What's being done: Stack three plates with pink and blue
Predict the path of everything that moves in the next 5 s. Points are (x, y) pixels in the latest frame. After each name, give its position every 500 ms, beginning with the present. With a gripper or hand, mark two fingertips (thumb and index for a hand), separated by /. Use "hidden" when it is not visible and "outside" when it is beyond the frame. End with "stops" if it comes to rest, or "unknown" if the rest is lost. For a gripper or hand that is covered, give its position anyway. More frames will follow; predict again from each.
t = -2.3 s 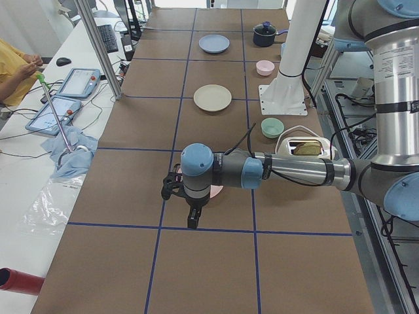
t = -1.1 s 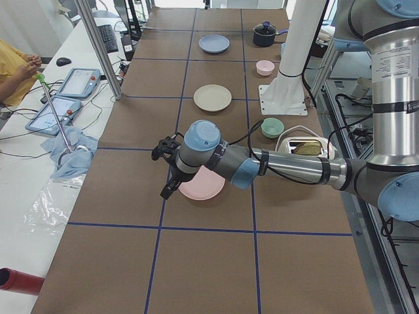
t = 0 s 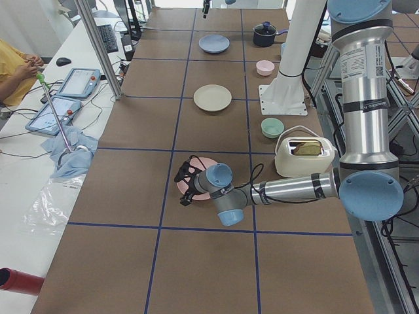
pink plate: (201, 178) (201, 178) (201, 178) (201, 173) (202, 145) (206, 113) (209, 99) stops
robot's left gripper: (182, 199)/(191, 182) (188, 203)/(194, 189) (191, 200)/(193, 195) (192, 192)/(193, 192) (195, 164)/(195, 164) (200, 123)/(200, 122) (210, 107)/(210, 106) (212, 109)/(212, 109) (212, 109)/(213, 105) (201, 117)/(208, 105) (187, 139)/(199, 128)
robot's right gripper: (204, 21)/(203, 15) (205, 21)/(204, 15) (205, 21)/(204, 15) (206, 21)/(204, 15) (206, 21)/(205, 15) (206, 21)/(205, 15) (206, 21)/(205, 15) (206, 21)/(205, 15) (206, 21)/(205, 15) (206, 21)/(205, 16) (212, 29)/(211, 24)

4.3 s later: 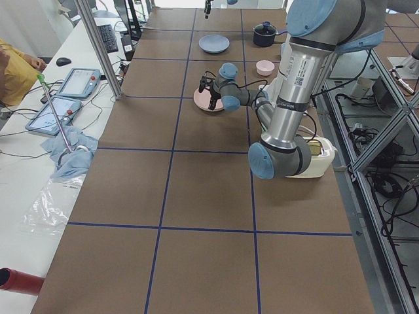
blue plate: (214, 44) (214, 44) (214, 44) (214, 44) (215, 45) (211, 46) (202, 48) (200, 58) (206, 77) (210, 91) (212, 96)
hand on the left: outside outside outside (20, 60)/(16, 48) (22, 61)/(20, 50) (20, 60)/(19, 50) (12, 56)/(13, 47) (8, 54)/(11, 48) (7, 55)/(11, 55) stops
robot's left gripper: (209, 109)/(211, 101) (192, 130)/(202, 119) (187, 142)/(199, 131) (188, 144)/(201, 134) (189, 146)/(201, 135) (190, 152)/(201, 141) (186, 177)/(197, 161) (184, 195)/(195, 177) stops
robot's right gripper: (206, 21)/(205, 16) (209, 25)/(208, 20) (214, 33)/(213, 28) (216, 38)/(215, 34) (215, 39)/(215, 38) (212, 39)/(212, 39) (201, 40)/(201, 40) (201, 53)/(201, 53) (207, 71)/(207, 71) (214, 80)/(215, 79) (215, 83)/(216, 82)

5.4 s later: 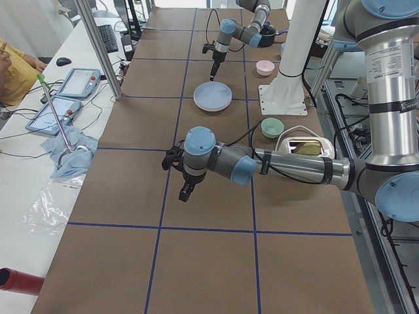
hand on the left: (5, 52)/(10, 56) (6, 53)/(9, 45) (13, 55)/(17, 50) (21, 57)/(26, 58) (24, 60)/(29, 62) (26, 62)/(31, 65) (26, 61)/(31, 64) (26, 59)/(31, 62) stops
hand on the right: (41, 67)/(46, 71) (41, 67)/(46, 71) (37, 65)/(42, 70) (32, 63)/(38, 69) stops
robot's left gripper: (186, 198)/(197, 179) (195, 210)/(203, 189) (202, 229)/(210, 207) (201, 236)/(205, 212) (196, 230)/(197, 205) (191, 230)/(194, 206) (191, 233)/(194, 209) (192, 234)/(195, 210) (193, 235)/(196, 210) (195, 236)/(197, 212) (197, 238)/(199, 213)
robot's right gripper: (212, 82)/(214, 78) (197, 63)/(199, 57) (187, 35)/(186, 29) (194, 15)/(192, 9) (211, 13)/(209, 7) (211, 12)/(210, 6) stops

